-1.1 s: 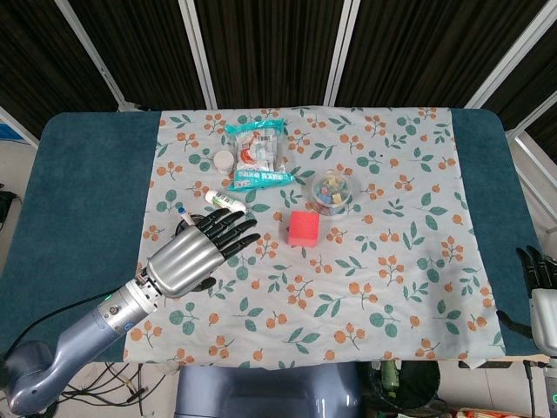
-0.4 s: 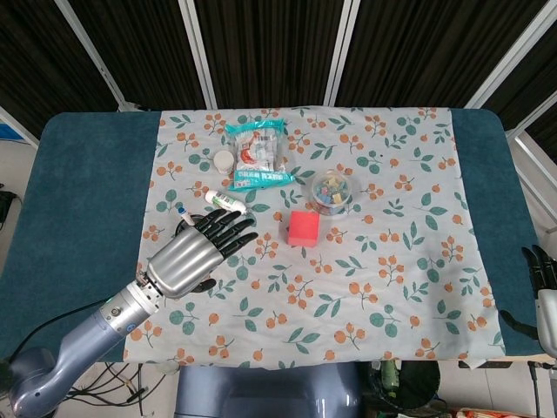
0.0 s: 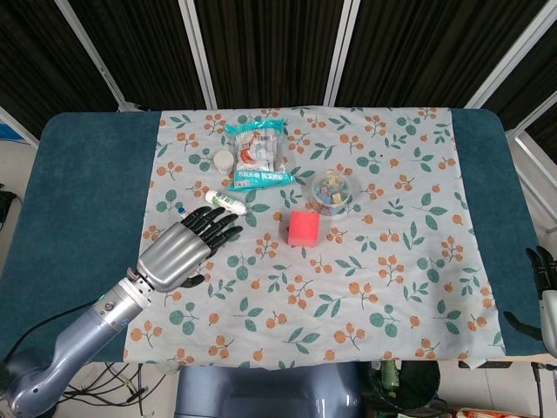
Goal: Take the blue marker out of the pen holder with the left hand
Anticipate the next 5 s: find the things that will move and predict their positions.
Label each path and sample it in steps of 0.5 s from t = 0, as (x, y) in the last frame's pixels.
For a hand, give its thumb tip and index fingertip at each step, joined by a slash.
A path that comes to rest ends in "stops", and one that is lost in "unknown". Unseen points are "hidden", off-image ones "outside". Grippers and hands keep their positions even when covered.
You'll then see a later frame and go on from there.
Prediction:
blue marker: (191, 225) (191, 225) (191, 225) (191, 225) (191, 225) (191, 225) (192, 225) (195, 226) (193, 223) (180, 206) (168, 217)
left robot hand: (205, 278)/(243, 228) (175, 268)/(197, 209) (164, 248)/(176, 190) (173, 234)/(185, 192) (177, 229)/(187, 198) (179, 228)/(190, 201) (180, 228)/(189, 208) (181, 228)/(189, 212) (179, 226)/(189, 211) (171, 207)/(173, 196) (160, 218)/(162, 208)

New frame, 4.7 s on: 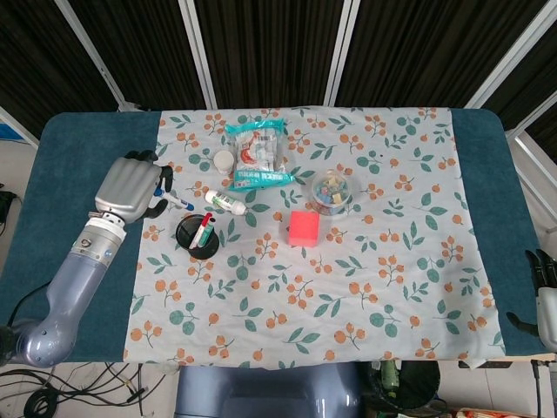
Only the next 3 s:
blue marker: (174, 199) (164, 229) (146, 264) (163, 272) (172, 260) (177, 253) (175, 254)
left robot hand: (165, 201)/(167, 191) (157, 230)/(158, 219) (135, 265)/(136, 254) (155, 271)/(157, 260) (169, 259)/(172, 247) (171, 239)/(181, 209) (147, 223)/(162, 179)

